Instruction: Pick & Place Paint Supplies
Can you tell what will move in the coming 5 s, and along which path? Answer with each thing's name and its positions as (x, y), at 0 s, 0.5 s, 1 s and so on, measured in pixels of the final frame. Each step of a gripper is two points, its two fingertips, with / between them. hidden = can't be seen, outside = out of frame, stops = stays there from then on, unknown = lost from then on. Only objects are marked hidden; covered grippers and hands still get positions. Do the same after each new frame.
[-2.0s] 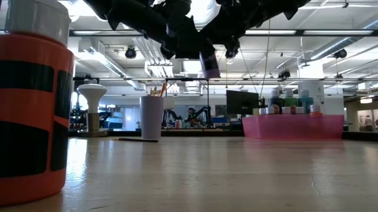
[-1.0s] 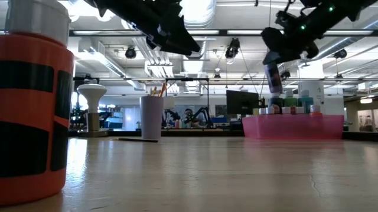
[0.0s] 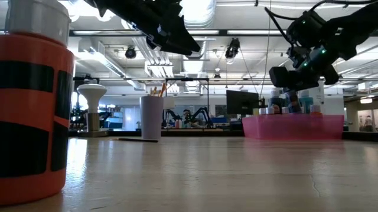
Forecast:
purple paint bottle: (292, 104) (293, 116) (292, 120) stops
robot's left gripper: (190, 54)/(198, 50) (190, 54)/(198, 51) (190, 54)/(198, 51) (190, 54)/(198, 51) (189, 55)/(198, 52) (186, 61)/(194, 59) (153, 62)/(147, 45) outside outside outside outside
robot's right gripper: (284, 91)/(291, 90) (286, 104)/(294, 104) (283, 112)/(291, 111) (280, 113)/(292, 111) (278, 97)/(291, 96) (268, 62)/(276, 65) outside/(269, 5) outside outside outside outside

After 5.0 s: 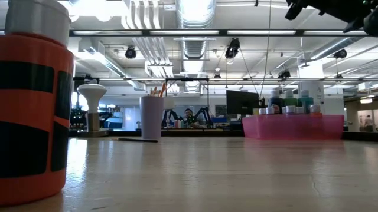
red paint bottle: hidden hidden hidden hidden hidden (112, 98) (159, 80) (183, 65) (191, 53) (197, 44) (198, 47)
robot's left gripper: outside outside outside outside (60, 104)/(32, 100) (130, 98)/(124, 96) (176, 79)/(176, 74) (185, 71)/(185, 66) (196, 53)/(197, 47) (201, 44)/(202, 38) (202, 48)/(204, 42)
robot's right gripper: outside outside outside outside (238, 14)/(237, 18) (232, 22)/(229, 27) (217, 25)/(214, 30) (198, 20)/(192, 32) (193, 18)/(187, 30) (192, 17)/(187, 28) (185, 20)/(182, 28)

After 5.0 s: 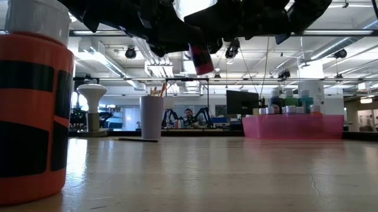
red paint bottle: (198, 47) (198, 47) (203, 55) (217, 58) (245, 63) (264, 78) (268, 93) (269, 108) (269, 121) stops
robot's left gripper: (202, 48)/(204, 42) (202, 48)/(203, 43) (199, 54)/(202, 45) (171, 51)/(180, 48) (159, 44)/(171, 41) stops
robot's right gripper: (185, 20)/(182, 28) (185, 21)/(182, 27) (186, 21)/(183, 28) (197, 38)/(197, 42) (236, 42)/(240, 44) (257, 67)/(262, 68) (257, 80)/(262, 80) (257, 95)/(263, 95) (260, 108)/(266, 108) stops

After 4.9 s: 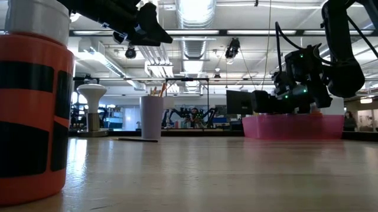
robot's left gripper: (160, 44)/(171, 42) (160, 44)/(171, 42) (154, 50)/(166, 52) stops
robot's right gripper: (260, 109)/(266, 109) (258, 97)/(265, 97) (253, 56)/(256, 58) (245, 21)/(245, 23) outside outside outside outside (233, 1)/(233, 1) (218, 40)/(218, 40) (218, 41)/(218, 41)

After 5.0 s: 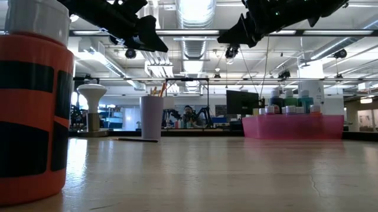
robot's left gripper: (155, 49)/(167, 50) (146, 52)/(160, 55) (127, 83)/(133, 91) (108, 102)/(103, 110) (109, 117)/(98, 125) (107, 133)/(92, 140) (121, 131)/(103, 139) (115, 133)/(97, 140) (112, 137)/(94, 142) (105, 149)/(87, 152) (104, 149)/(89, 152)

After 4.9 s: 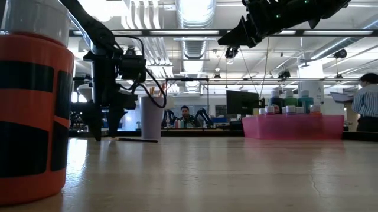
black-handled paintbrush: (134, 140) (134, 140) (132, 140) (130, 140) (130, 140) (131, 140) (136, 130) (143, 111) (148, 83) (149, 68) (146, 77)
robot's left gripper: (104, 149)/(89, 152) (103, 150)/(88, 152) (96, 150)/(81, 152) (94, 150)/(81, 152) (94, 150)/(88, 151) (94, 150)/(93, 151) (103, 138)/(102, 138) (118, 108)/(118, 108) (134, 68)/(134, 68) (135, 47)/(135, 47) (133, 56)/(133, 56)

